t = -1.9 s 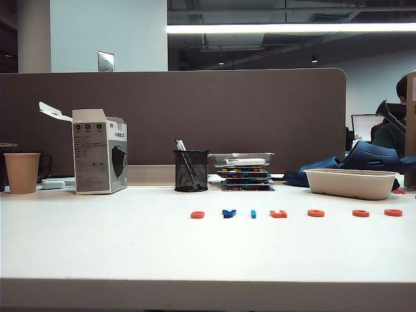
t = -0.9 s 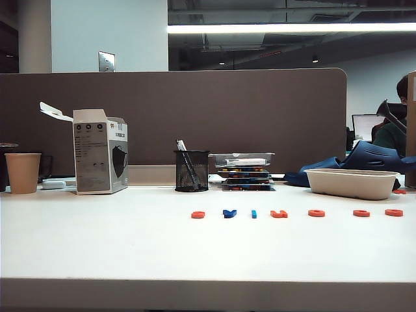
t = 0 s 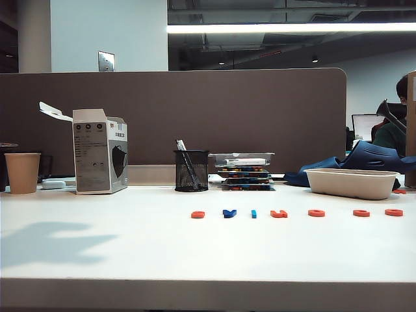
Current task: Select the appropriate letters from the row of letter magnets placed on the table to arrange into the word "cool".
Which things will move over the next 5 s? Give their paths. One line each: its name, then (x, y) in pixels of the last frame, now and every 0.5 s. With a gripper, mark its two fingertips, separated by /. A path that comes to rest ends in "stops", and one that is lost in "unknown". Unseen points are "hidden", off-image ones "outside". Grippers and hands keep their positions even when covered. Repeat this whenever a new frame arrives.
robot's right gripper: outside outside outside outside (347, 109)/(374, 114) (342, 187)/(369, 188) (345, 201)/(371, 201) (345, 210)/(371, 210) (350, 213)/(376, 212) (350, 213)/(376, 212) (354, 213)/(368, 213)

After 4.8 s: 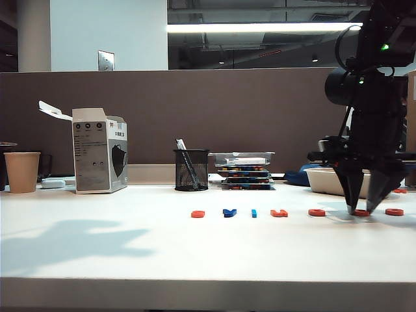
red letter c magnet: (361, 213) (361, 213) (361, 213) (360, 189) (340, 144) (284, 163) (276, 225) (273, 235) (265, 236) stops
robot's right gripper: (352, 213)/(371, 213) (354, 213)/(368, 213) (354, 213)/(368, 213) (350, 189)/(365, 189) (332, 141)/(348, 142) (268, 155)/(285, 156) (264, 220)/(283, 222) (262, 235)/(280, 236) (252, 235)/(285, 237) (246, 233)/(284, 235) (232, 206)/(267, 208)

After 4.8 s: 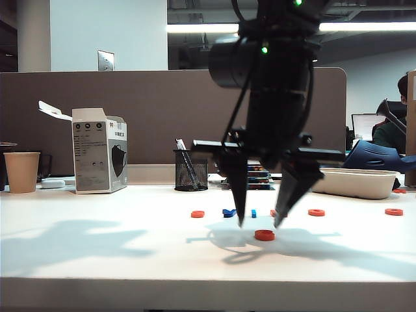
red letter o magnet: (317, 213) (317, 213) (317, 213) (317, 213) (317, 213) (317, 213) (317, 213) (328, 221) (333, 230) (301, 236) (302, 236)
robot's right gripper: (241, 223)/(278, 224) (253, 177)/(253, 177) (301, 173)/(304, 174) (310, 199)/(313, 200) (314, 203)/(317, 204) (315, 203)/(318, 204) (315, 211)/(317, 212) (325, 220)/(328, 221) (335, 234)/(339, 235) (300, 237)/(304, 238) (299, 236)/(303, 237)

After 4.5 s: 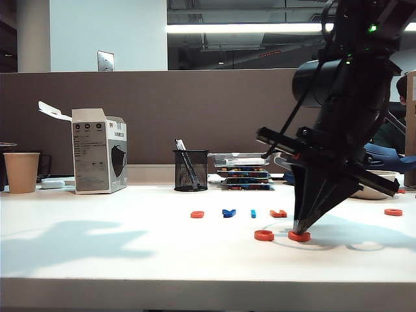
red letter o magnet: (299, 236) (302, 236) (305, 236) stops
robot's right gripper: (300, 236)/(304, 238) (299, 236)/(303, 237) (299, 233)/(303, 235) (302, 230)/(306, 232) (287, 206)/(290, 207) (328, 166)/(331, 167) (395, 185)/(398, 186) (392, 205)/(395, 206) (391, 209)/(395, 210) (398, 211)/(401, 212) (404, 213)/(407, 213)

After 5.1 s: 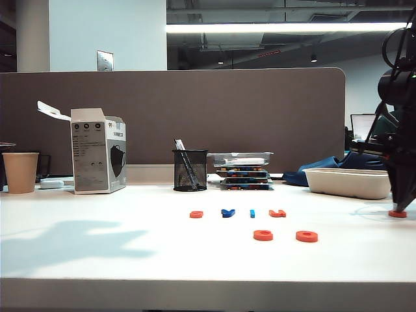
red letter o magnet: (398, 214) (380, 225) (362, 236) (358, 238) (361, 236) stops
robot's right gripper: (397, 215)/(400, 216) (375, 236)/(379, 237) (365, 250)/(368, 251) (360, 238)/(364, 239) (348, 213)/(352, 214) (297, 156)/(300, 157) (254, 184)/(271, 187) (249, 198)/(265, 200) (247, 198)/(263, 200) (239, 211)/(255, 212) (245, 213)/(254, 214)

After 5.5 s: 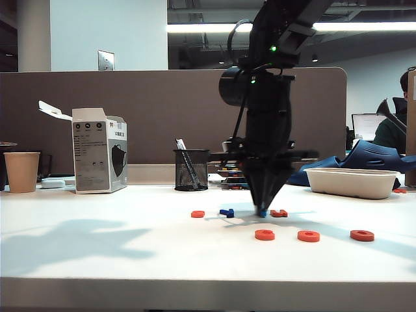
light blue letter l magnet: (262, 213) (305, 151) (390, 166) (399, 220) (400, 231) stops
robot's right gripper: (259, 210)/(263, 209) (301, 149)/(305, 149) (385, 168)/(390, 168) (395, 225)/(400, 225) (398, 233)/(403, 233) (399, 234)/(404, 234) (398, 236)/(411, 236) (403, 237)/outside (375, 138)/(394, 139) outside outside

